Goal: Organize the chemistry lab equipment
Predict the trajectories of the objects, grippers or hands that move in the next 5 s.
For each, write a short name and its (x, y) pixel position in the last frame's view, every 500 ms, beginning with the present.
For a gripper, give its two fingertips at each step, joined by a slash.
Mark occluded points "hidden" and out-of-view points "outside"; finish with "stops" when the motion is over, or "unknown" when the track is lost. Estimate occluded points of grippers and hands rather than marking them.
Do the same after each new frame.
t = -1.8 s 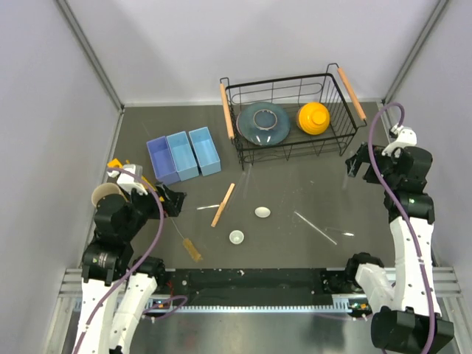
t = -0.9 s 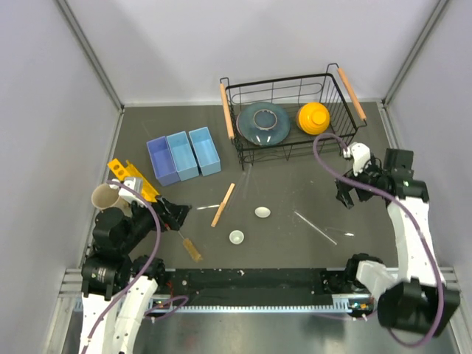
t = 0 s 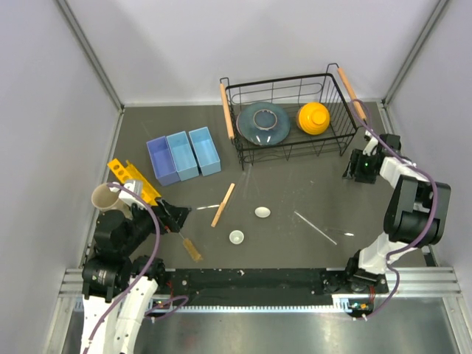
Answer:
large glass test tube: (347, 173) (350, 169) (353, 166) (363, 161) (373, 156) (336, 157) (295, 175) (283, 190) (282, 195) (281, 198) (249, 196)
robot's left gripper: (169, 207)/(190, 207) (169, 208)/(189, 207) (171, 210)/(190, 209) (187, 213)/(200, 210) (198, 206)/(206, 204) (215, 190)/(220, 189) (251, 177)/(261, 173) (261, 179)/(270, 175) (263, 179)/(268, 177) (264, 180)/(266, 179) (249, 185)/(251, 185)
robot's right gripper: (345, 177)/(355, 179) (346, 176)/(355, 178) (352, 178)/(355, 178) (356, 178)/(359, 178) (372, 165)/(375, 166) (343, 164)/(346, 164) (296, 186)/(297, 184) (285, 198)/(286, 195) (284, 200)/(284, 197) (283, 202)/(284, 200) (284, 211)/(288, 190)

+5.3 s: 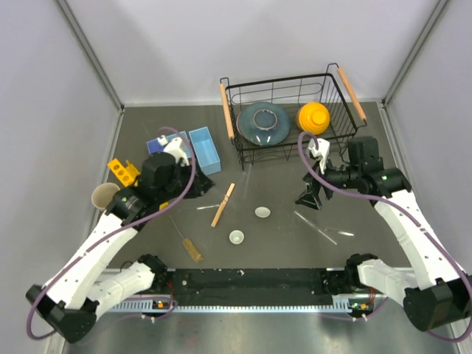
large glass test tube: (221, 195) (158, 170) (121, 151) (117, 147) (116, 146) (115, 145) (115, 145) (115, 145) (116, 146) (119, 150) (123, 155)
robot's left gripper: (210, 183)/(214, 183) (150, 161)/(155, 160) (115, 151)/(119, 149) (108, 143)/(112, 141) (108, 140)/(112, 138) (106, 139)/(110, 137) (106, 138)/(110, 136) (106, 137)/(110, 135) (107, 138)/(111, 136) (112, 146)/(116, 144) (116, 154)/(124, 150)
robot's right gripper: (294, 200)/(303, 179) (297, 207)/(306, 189) stops

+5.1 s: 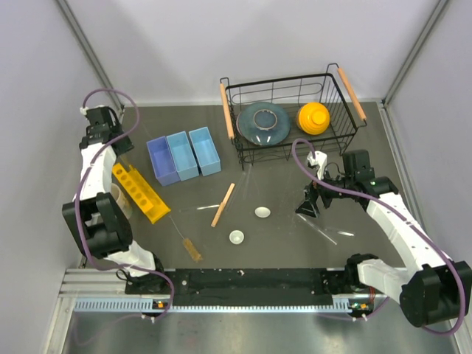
short glass test tube: (340, 232) (340, 232) (340, 232) (340, 232) (340, 232) (339, 225) (338, 214) (329, 199) (314, 195) (304, 197) (303, 198)
robot's left gripper: (114, 154)/(126, 148) (101, 144)/(125, 129) (130, 167)/(153, 158) (163, 189)/(182, 186) (168, 195)/(186, 193) (172, 198)/(189, 196) (185, 205)/(196, 199) (219, 207)/(227, 203) (266, 191)/(276, 185) (286, 186)/(295, 181) (291, 193)/(298, 190)
robot's right gripper: (295, 209)/(304, 192) (297, 211)/(306, 192) (317, 221)/(325, 198) (347, 236)/(351, 216) (344, 237)/(346, 219) (342, 231)/(344, 220) (340, 218)/(342, 214) (332, 203)/(333, 200) (317, 200)/(318, 197) (302, 205)/(303, 202) (301, 203)/(301, 200)

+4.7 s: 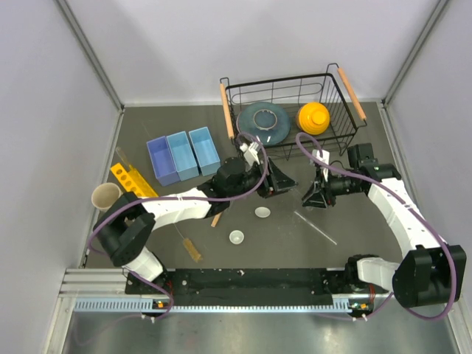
short glass test tube: (303, 197) (303, 199) (276, 195) (249, 190) (172, 180) hidden hidden hidden hidden (133, 175) (133, 175)
robot's left gripper: (291, 188)/(299, 183) (292, 193)/(298, 190) (293, 193)/(296, 192) (268, 192)/(272, 192) (163, 174)/(168, 173) (131, 165)/(136, 163) (125, 160)/(130, 158) (124, 160)/(129, 158) (128, 168)/(133, 166) (119, 167)/(136, 158) (120, 172)/(144, 160)
robot's right gripper: (301, 204)/(302, 200) (300, 203)/(301, 200) (299, 203)/(300, 200) (297, 207)/(301, 192) (302, 201)/(309, 185) (302, 201)/(309, 185) (302, 201)/(309, 185) (302, 201)/(309, 185) (302, 201)/(309, 185) (302, 202)/(310, 186) (308, 209)/(316, 190)

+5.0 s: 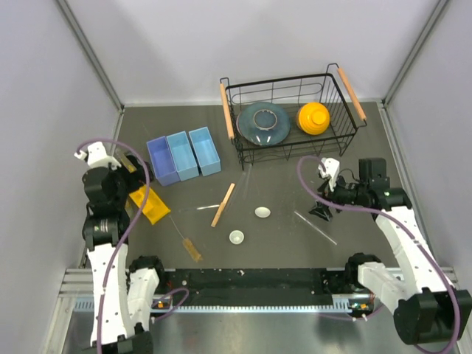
long slim glass test tube: (316, 228) (316, 228) (316, 228) (316, 228) (316, 228) (316, 228) (317, 226) (318, 223) (306, 217) (297, 217) (297, 218)
robot's left gripper: (123, 174)/(147, 163) (157, 192)/(177, 187) (161, 190)/(181, 187) (162, 190)/(181, 186) (162, 190)/(182, 186) (162, 189)/(182, 186) (162, 189)/(182, 186) (173, 191)/(188, 189) (221, 209)/(229, 207) (263, 200)/(271, 193) (278, 204)/(284, 200)
robot's right gripper: (309, 210)/(318, 190) (312, 223)/(321, 201) (316, 230)/(326, 208) (314, 228)/(324, 207) (313, 227)/(323, 206) (313, 229)/(322, 209) (314, 227)/(321, 215) (317, 222)/(318, 219) (303, 217)/(304, 215) (294, 218)/(295, 216) (293, 218)/(294, 216)

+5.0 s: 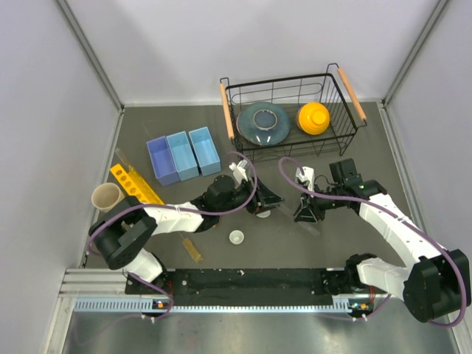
long slim glass test tube: (297, 218) (296, 218) (277, 216) (212, 193) (151, 173) (136, 167) (127, 159) (127, 161) (128, 164) (133, 173) (136, 177)
robot's left gripper: (280, 204)/(285, 200) (283, 204)/(285, 202) (268, 202)/(271, 201) (190, 177)/(194, 176) (142, 164)/(146, 162) (129, 161)/(134, 159) (121, 153)/(126, 152) (120, 153)/(125, 152) (121, 155)/(126, 153) (125, 160)/(129, 159) (122, 169)/(136, 162)
robot's right gripper: (293, 219)/(294, 216) (293, 219)/(294, 217) (292, 225)/(295, 207) (304, 213)/(311, 195) stops

